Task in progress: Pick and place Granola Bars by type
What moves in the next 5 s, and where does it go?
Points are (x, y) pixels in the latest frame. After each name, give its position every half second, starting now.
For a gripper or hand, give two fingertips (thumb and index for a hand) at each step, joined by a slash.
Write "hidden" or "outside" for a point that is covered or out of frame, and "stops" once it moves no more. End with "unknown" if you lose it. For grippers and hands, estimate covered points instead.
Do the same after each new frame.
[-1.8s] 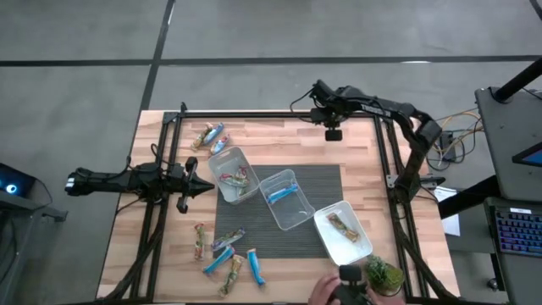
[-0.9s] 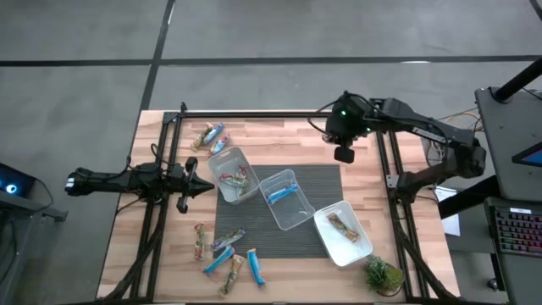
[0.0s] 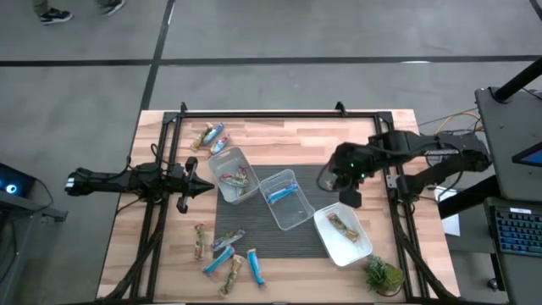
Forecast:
blue and white granola bar: (352, 180) (350, 214) (351, 228) (347, 238) (339, 239) (333, 235) stops
robot's right gripper: (334, 188)/(334, 186) (339, 213)/(339, 212) (344, 222)/(345, 221) (336, 232)/(336, 232) (337, 232)/(339, 231) (334, 234)/(341, 229) (328, 225)/(330, 221) (321, 198)/(321, 197) (322, 177)/(322, 177) (320, 170)/(320, 170) (328, 168)/(328, 168)

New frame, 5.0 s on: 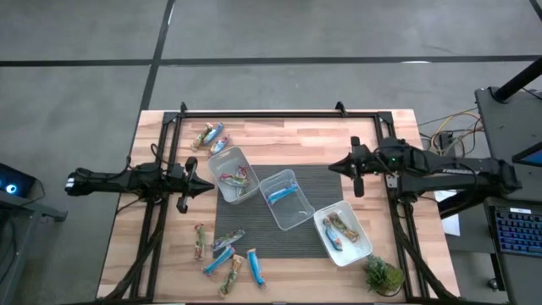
robot's right gripper: (328, 168)/(328, 168) (333, 163)/(333, 163) (333, 168)/(333, 168) (335, 171)/(335, 171) (337, 172)/(337, 172) (338, 179)/(338, 179) stops

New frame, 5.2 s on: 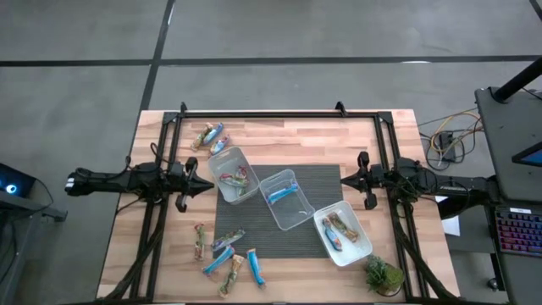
robot's left gripper: (214, 186)/(214, 186) (211, 180)/(211, 180) (216, 165)/(216, 165) (226, 144)/(226, 144) (222, 123)/(222, 123) (209, 105)/(209, 105) (204, 102)/(204, 102) (198, 103)/(207, 107) (198, 103)/(208, 109) (200, 108)/(209, 115) (196, 117)/(205, 123)

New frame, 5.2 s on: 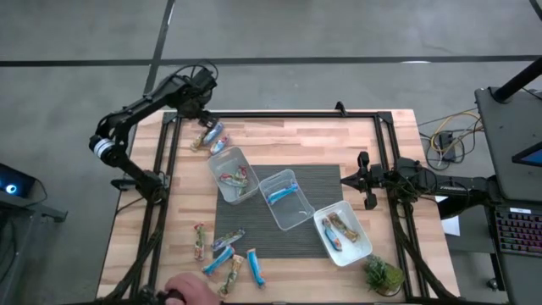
hand on the right: (168, 301)/(165, 289) (178, 280)/(174, 272) (182, 267)/(177, 262) (181, 267)/(176, 263) (179, 268)/(175, 264) (177, 267)/(173, 263) (175, 266)/(172, 261) (175, 267)/(171, 263) (177, 267)/(173, 264) (180, 266)/(175, 263) (182, 265)/(178, 262)
robot's left gripper: (194, 115)/(203, 121) (198, 118)/(207, 123) (199, 124)/(208, 128) (198, 128)/(207, 132) (199, 129)/(208, 132) (199, 128)/(208, 131) (197, 126)/(205, 130) (198, 132)/(207, 135) (199, 132)/(208, 135) stops

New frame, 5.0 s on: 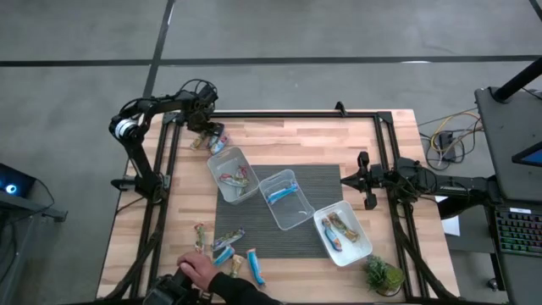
green and gold granola bar: (202, 136) (203, 133) (204, 130) (209, 127) (221, 125) (244, 135) (265, 155) (287, 172) (303, 186) (313, 198) (330, 211)
hand on the right: (182, 265)/(178, 262) (182, 263)/(178, 260) (181, 261)/(177, 257) (184, 265)/(180, 259) (191, 277)/(188, 269) outside outside outside outside outside outside
robot's left gripper: (203, 132)/(211, 134) (206, 134)/(209, 135) (206, 131)/(208, 132) (208, 124)/(210, 125) (224, 119)/(226, 120) (247, 128)/(249, 129) (268, 152)/(269, 153) (294, 165)/(295, 166) (306, 183)/(307, 185) (317, 193)/(317, 195) (336, 205)/(336, 207)

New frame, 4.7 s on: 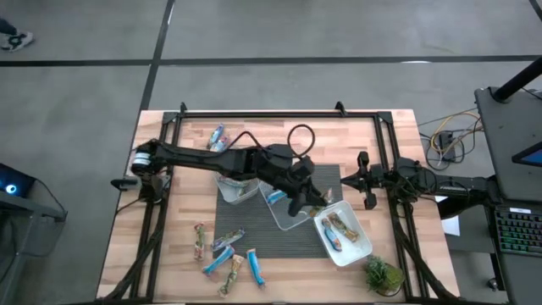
green and gold granola bar: (321, 203) (335, 216) (331, 219) (330, 221) (333, 222) (334, 223) (334, 223) (338, 229) stops
robot's left gripper: (325, 197)/(325, 200) (340, 212)/(340, 214) (343, 222)/(342, 224) (341, 224)/(339, 226) (343, 223)/(342, 226) (341, 219)/(339, 224) (341, 218)/(338, 224) (337, 218)/(335, 224) (337, 218)/(335, 224) (330, 218)/(330, 218) (310, 206)/(310, 206)

